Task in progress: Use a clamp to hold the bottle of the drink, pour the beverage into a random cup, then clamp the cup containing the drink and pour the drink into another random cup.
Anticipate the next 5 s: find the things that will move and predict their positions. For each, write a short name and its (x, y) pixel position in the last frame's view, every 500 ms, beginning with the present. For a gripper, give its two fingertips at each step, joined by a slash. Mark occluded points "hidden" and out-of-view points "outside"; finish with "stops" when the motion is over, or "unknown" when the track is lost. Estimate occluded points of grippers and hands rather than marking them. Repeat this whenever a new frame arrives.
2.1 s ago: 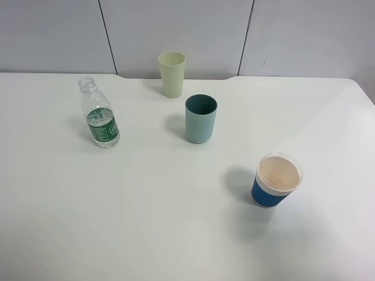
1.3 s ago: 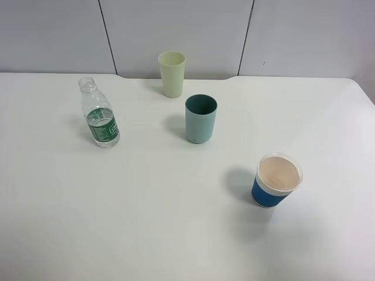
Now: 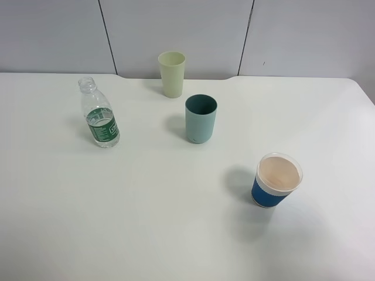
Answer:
black robot gripper: outside outside outside outside outside outside (3, 160)/(1, 157) (35, 172)/(34, 168) (53, 170)/(51, 166) (65, 160)/(63, 156) (79, 143)/(75, 137)

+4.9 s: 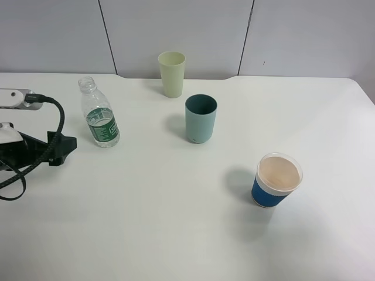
clear bottle with green label: (100, 114) (100, 114) (100, 114) (100, 114) (100, 114) (100, 114) (103, 114) (99, 112) (84, 99) (83, 94) (113, 83)
black robot gripper: (76, 143)/(74, 138) (89, 143)/(77, 134) (102, 143)/(79, 130) (113, 140)/(81, 124) (120, 126)/(86, 112) (125, 121)/(92, 109) (120, 124)/(97, 115) (115, 120)/(94, 113) (100, 105)/(76, 101) (99, 99)/(72, 97) (128, 91)/(102, 85)

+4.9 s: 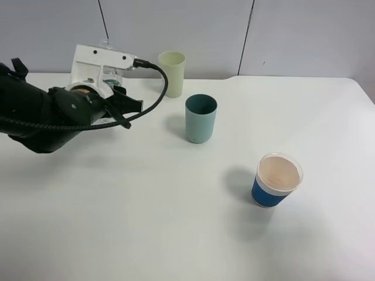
clear bottle with green label: (108, 83) (139, 81) (145, 83) (147, 84) (150, 83) (153, 81) (156, 78) (159, 73) (160, 66) (155, 61) (152, 60)
black robot gripper: (123, 90)/(97, 86) (151, 93)/(129, 79) (155, 95)/(134, 79) (153, 97)/(136, 78) (151, 95)/(139, 73) (149, 93)/(142, 68) (148, 90)/(145, 62) (150, 84)/(150, 56) (150, 77)/(154, 49) (147, 71)/(152, 44) (145, 70)/(152, 43)

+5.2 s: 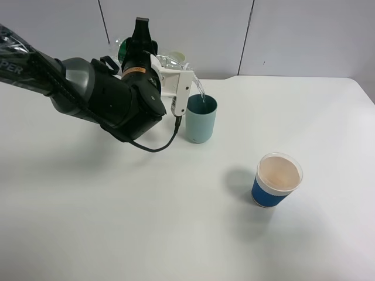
clear bottle with green label: (151, 60) (149, 60) (147, 60) (147, 59) (148, 57) (149, 56) (154, 51) (160, 47) (166, 43) (169, 43) (169, 47)
black robot gripper: (144, 70)/(152, 43) (142, 70)/(150, 43) (139, 70)/(148, 43) (139, 69)/(150, 42) (140, 66)/(153, 40) (140, 65)/(155, 40) (145, 61)/(162, 37) (150, 56)/(170, 35) (155, 51)/(177, 34) (158, 52)/(179, 34) (158, 57)/(177, 35)

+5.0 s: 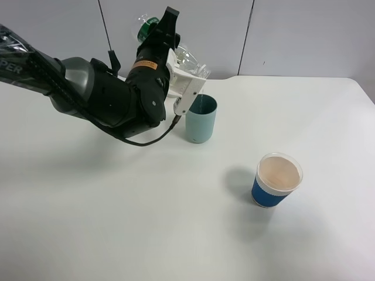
clear bottle with green label: (169, 47) (158, 37) (151, 20) hidden (69, 54) (67, 63) (69, 77) (74, 91) (79, 98) (84, 106) (87, 110)
black robot gripper: (158, 57)/(176, 35) (155, 51)/(152, 22) (136, 40)/(105, 16) (105, 47)/(66, 36) (94, 61)/(62, 55) (90, 72)/(59, 67) (90, 87)/(61, 82) (90, 100)/(65, 94) (95, 107)/(71, 102) (101, 114)/(76, 109) (103, 118)/(79, 112)

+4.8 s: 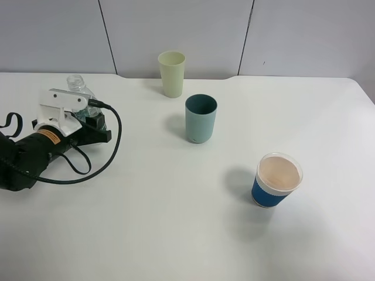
black robot gripper: (103, 118)/(79, 112) (103, 118)/(79, 112) (112, 122)/(72, 112) (101, 132)/(58, 119) (74, 111)/(31, 101) (43, 60)/(32, 52) (39, 59)/(37, 51) outside outside outside outside

